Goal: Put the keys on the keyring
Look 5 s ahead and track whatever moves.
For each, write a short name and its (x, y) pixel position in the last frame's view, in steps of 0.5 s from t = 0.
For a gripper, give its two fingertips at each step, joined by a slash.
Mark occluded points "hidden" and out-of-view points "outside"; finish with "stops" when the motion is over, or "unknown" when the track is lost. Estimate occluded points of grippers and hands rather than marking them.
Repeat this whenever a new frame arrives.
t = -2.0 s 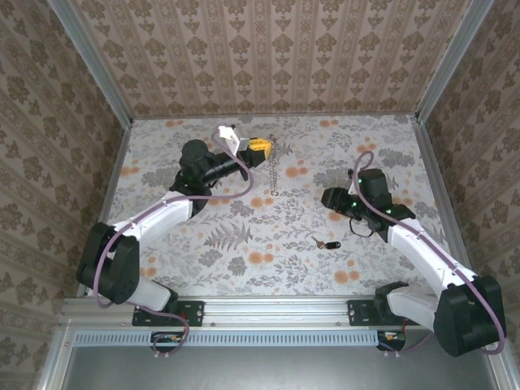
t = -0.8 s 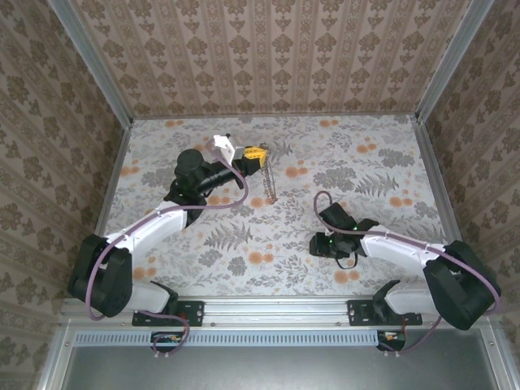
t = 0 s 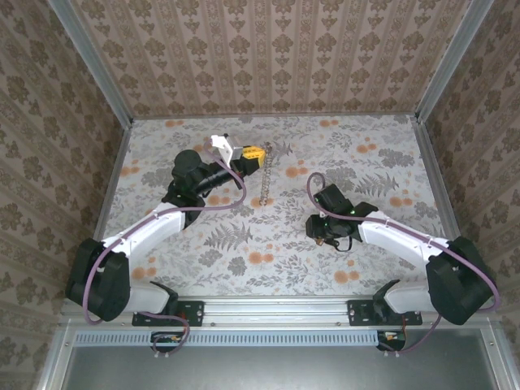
key with black tag: (327, 242) (327, 242) (327, 242) (326, 242) (325, 242) (323, 241) (319, 236) (315, 236) (311, 236) stops
robot's right gripper: (310, 229)/(319, 229) (325, 237)/(332, 239) (325, 234)/(332, 237) (320, 234)/(327, 236) (319, 235)/(326, 237) (321, 236)/(322, 236) (318, 227)/(319, 227) (310, 224)/(310, 224) (306, 228)/(306, 228) (305, 226)/(313, 228) (303, 226)/(313, 226)

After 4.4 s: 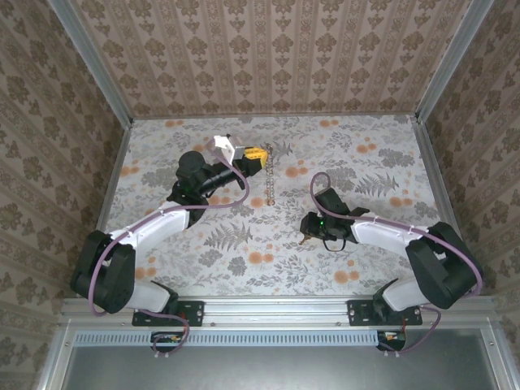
key with black tag: (308, 236) (308, 236) (307, 236) (307, 237) (306, 238) (306, 237) (305, 237) (303, 211) (298, 210) (297, 224) (299, 230)
robot's right gripper: (304, 227)/(311, 229) (304, 225)/(315, 226) (302, 231)/(312, 229) (303, 231)/(310, 230) (303, 233)/(310, 231) (303, 231)/(309, 230) (305, 229)/(306, 229) (302, 198)/(303, 198) (297, 196)/(298, 196) (298, 228)/(298, 228) (297, 231)/(304, 230)

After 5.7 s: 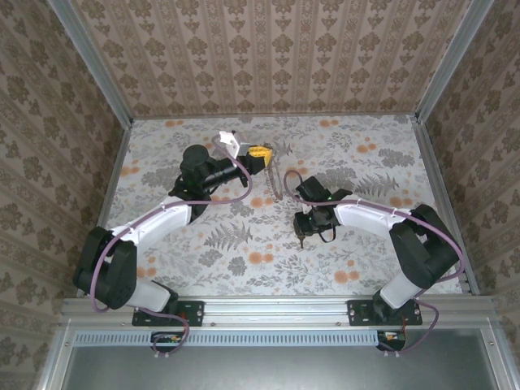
key with black tag: (301, 238) (301, 238) (300, 238) (299, 238) (298, 238) (297, 238) (295, 234) (295, 224) (299, 227) (300, 218) (310, 197)
robot's right gripper: (299, 229)/(305, 228) (299, 234)/(306, 232) (299, 234)/(304, 233) (298, 234)/(303, 233) (297, 234)/(302, 234) (296, 233)/(300, 232) (295, 227)/(296, 227) (297, 220)/(297, 220) (297, 226)/(297, 226) (300, 218)/(301, 217) (316, 190)/(316, 190)

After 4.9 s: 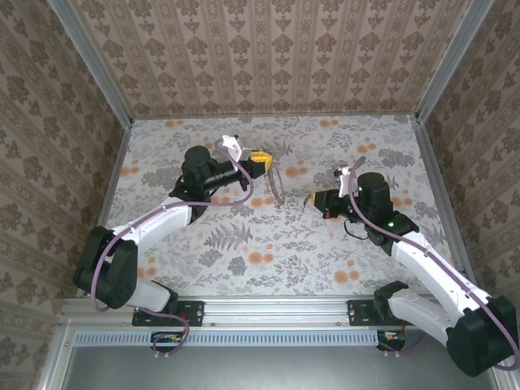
large metal keyring: (275, 177) (285, 175) (291, 179) (296, 181) (296, 182) (296, 182) (296, 181) (296, 179) (294, 180) (292, 178) (295, 175)
key with black tag: (310, 200) (313, 184) (309, 178) (306, 172) (303, 170) (302, 169) (302, 170) (303, 170) (301, 171) stops
robot's left gripper: (271, 158)/(271, 158) (285, 155)/(285, 155) (294, 162)/(294, 162) (296, 163)/(296, 163) (297, 164)/(297, 164) (298, 164)/(298, 164) (297, 164)/(297, 164) (298, 163)/(298, 163) (298, 162)/(298, 162) stops
robot's right gripper: (312, 195)/(313, 195) (318, 179)/(318, 179) (315, 167)/(316, 167) (311, 165)/(312, 164) (306, 164)/(307, 164) (305, 163)/(305, 163) (304, 162)/(305, 162) (307, 164)/(307, 164) (306, 165)/(306, 165) (301, 166)/(301, 165) (301, 168)/(304, 166)

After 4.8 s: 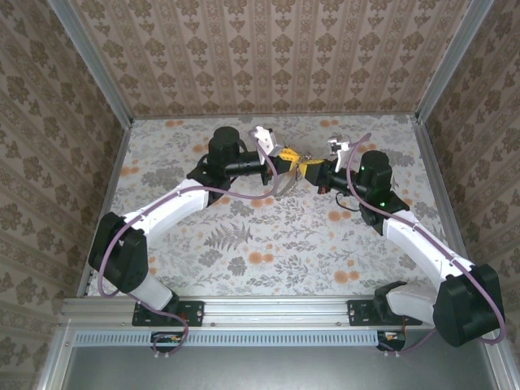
large metal keyring: (292, 175) (300, 175) (288, 168) (286, 167) (285, 165) (280, 162) (278, 162) (279, 163) (279, 163) (278, 162) (284, 161)
key with black tag: (297, 171) (298, 167) (293, 157) (290, 154) (290, 155) (286, 157) (284, 158) (284, 157) (284, 156) (283, 155) (288, 156)
robot's left gripper: (298, 158)/(298, 158) (293, 153)/(293, 153) (284, 143)/(284, 143) (284, 140)/(284, 140) (284, 140)/(284, 140) (284, 140)/(284, 140) (283, 139)/(283, 139) (283, 138)/(283, 138) (282, 137)/(282, 137) (281, 135)/(281, 135) (266, 128)/(269, 132)
robot's right gripper: (300, 166)/(300, 165) (311, 163)/(315, 160) (308, 146)/(313, 145) (295, 133)/(299, 132) (287, 134)/(288, 134) (287, 142)/(288, 142) (285, 144)/(286, 144) (285, 141)/(286, 141) (285, 139)/(285, 139) (284, 136)/(284, 136) (288, 139)/(288, 139)

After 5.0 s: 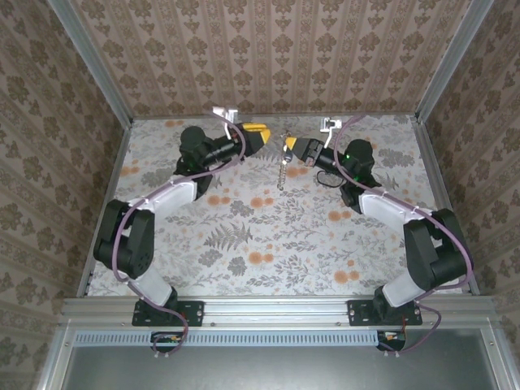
robot's left gripper: (265, 128)/(269, 132) (259, 118)/(262, 124) (266, 126)/(268, 129) (272, 131)/(274, 133) (275, 137)/(276, 138) (277, 138)/(278, 140) (278, 141)/(279, 143) (279, 144)/(279, 144) (281, 145)/(281, 145) (282, 141)/(282, 141) (284, 139)/(284, 139)
robot's right gripper: (288, 139)/(288, 139) (288, 134)/(288, 134) (283, 139)/(283, 139) (280, 143)/(280, 143) (280, 144)/(280, 144) (280, 145)/(280, 145) (280, 145)/(280, 145) (280, 145)/(280, 145) (283, 146)/(286, 146) (290, 148)/(293, 148) (295, 145)/(300, 144)

